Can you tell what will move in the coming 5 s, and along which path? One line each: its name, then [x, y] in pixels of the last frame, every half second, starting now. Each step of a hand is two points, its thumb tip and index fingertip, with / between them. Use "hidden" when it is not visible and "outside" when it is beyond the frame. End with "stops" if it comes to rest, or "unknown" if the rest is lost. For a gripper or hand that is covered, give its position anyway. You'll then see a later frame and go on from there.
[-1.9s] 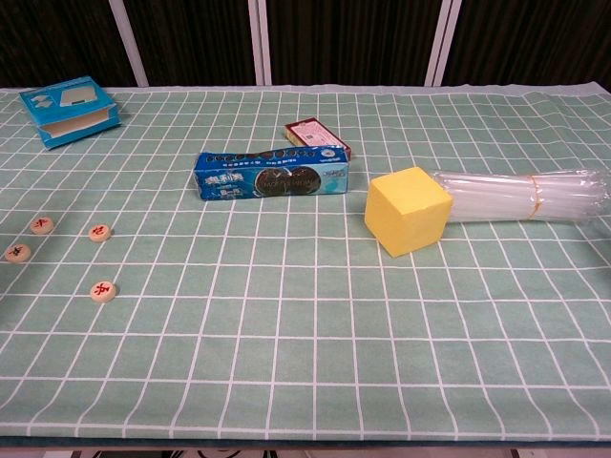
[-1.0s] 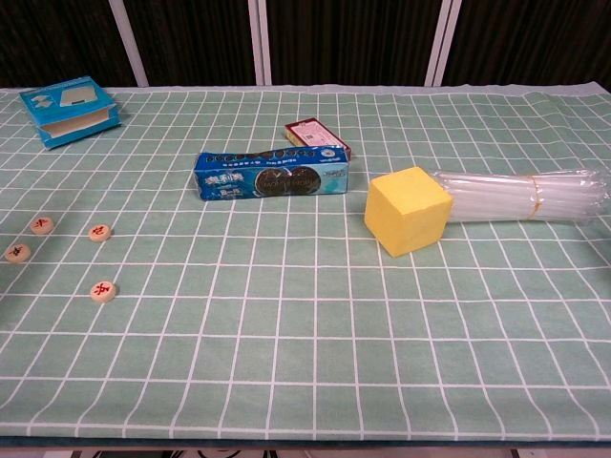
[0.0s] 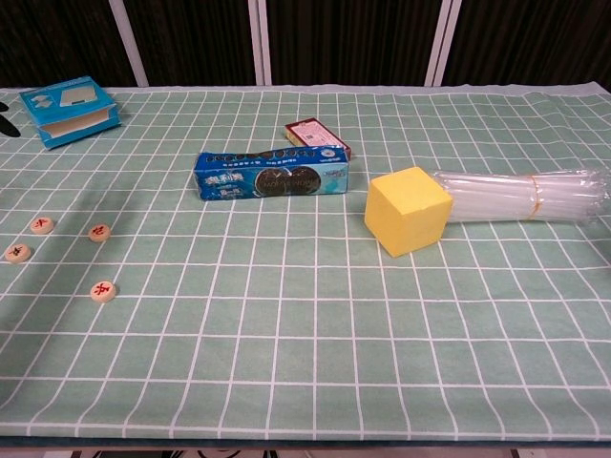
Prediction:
round wooden chess piece with red character: [42, 225] [42, 225] [42, 225] [42, 225] [41, 224] [38, 219] [7, 237] [5, 247] [11, 248] stops
left robot hand: [0, 186]/[18, 135] [11, 226]/[38, 182] [27, 231]/[45, 203] [32, 231]/[46, 209] [40, 235]/[52, 215] [37, 229]/[48, 210] [7, 249]/[12, 228] [1, 260]/[14, 238] [5, 258]/[21, 236] [5, 261]/[23, 238] [2, 257]/[19, 234]

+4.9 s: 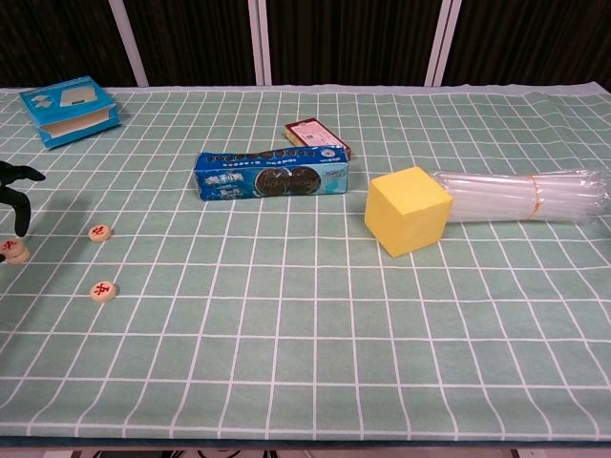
left robot hand: [3, 258]/[20, 235] [0, 256]/[15, 232] [0, 243]/[10, 218] [0, 236]/[13, 211] [3, 236]/[20, 209] [7, 236]/[25, 210] [11, 238]/[29, 211] [7, 229]/[27, 200] [55, 205]/[80, 163] [95, 223]/[118, 182] [97, 234]/[117, 200]

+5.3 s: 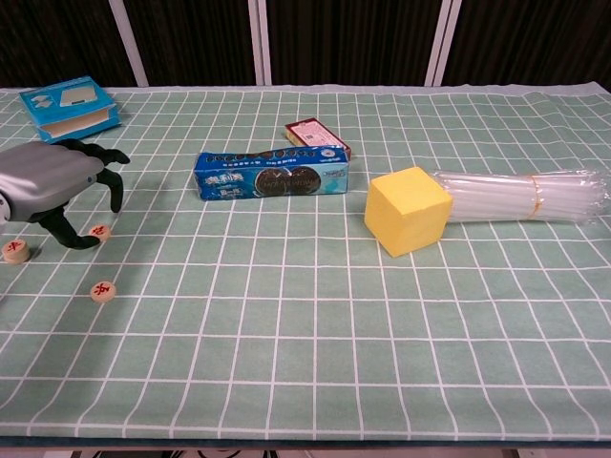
round wooden chess piece with red character: [99, 233] [99, 233] [99, 233] [98, 234] [95, 219] [38, 232] [12, 239] stops
left robot hand: [97, 240]/[116, 210] [95, 245]/[111, 219] [95, 244]/[107, 222] [95, 244]/[106, 224] [90, 229]/[102, 208] [32, 243]/[45, 221] [6, 249]/[20, 226] [3, 253]/[17, 231] stops

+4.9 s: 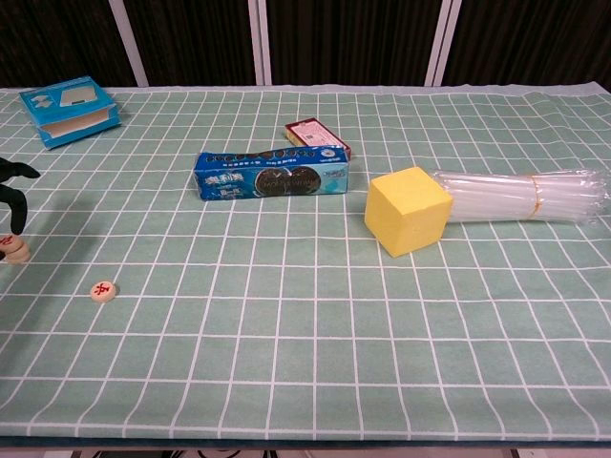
left robot hand: [3, 255]/[17, 232] [4, 252]/[18, 230] [5, 254]/[21, 230] [1, 254]/[19, 228] [7, 245]/[30, 213] [33, 273]/[64, 233] [75, 300]/[104, 261] [90, 305]/[115, 275] [91, 302]/[111, 279] [94, 302]/[113, 280] [96, 302]/[115, 282]

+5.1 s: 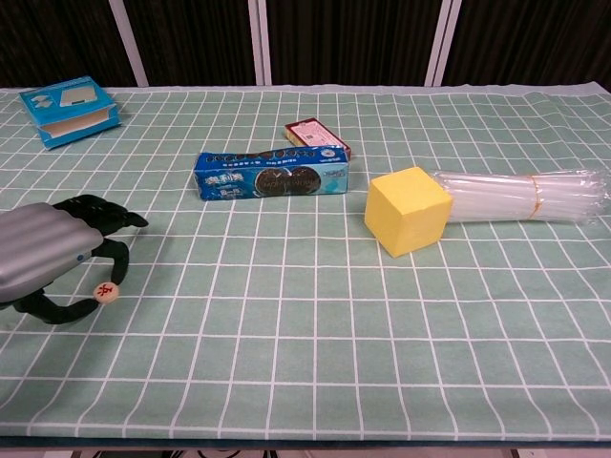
round wooden chess piece with red character: [106, 292] [74, 268] [21, 234] [1, 231] [7, 237] stops
left robot hand: [96, 302]/[116, 282] [66, 279]/[83, 258] [15, 246]/[26, 223] [0, 243]/[5, 220] [2, 248]/[14, 226] [1, 250]/[16, 228] [0, 250]/[14, 228] [0, 250]/[14, 228] [0, 249]/[16, 225] outside outside

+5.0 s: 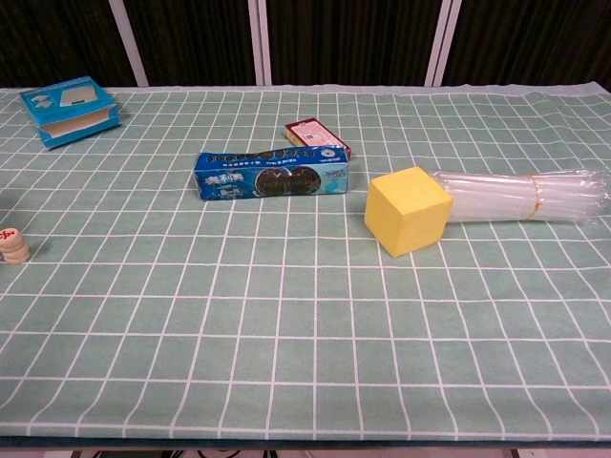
robot's left hand: outside outside outside outside outside outside outside outside [5, 211] [9, 214] [11, 216]

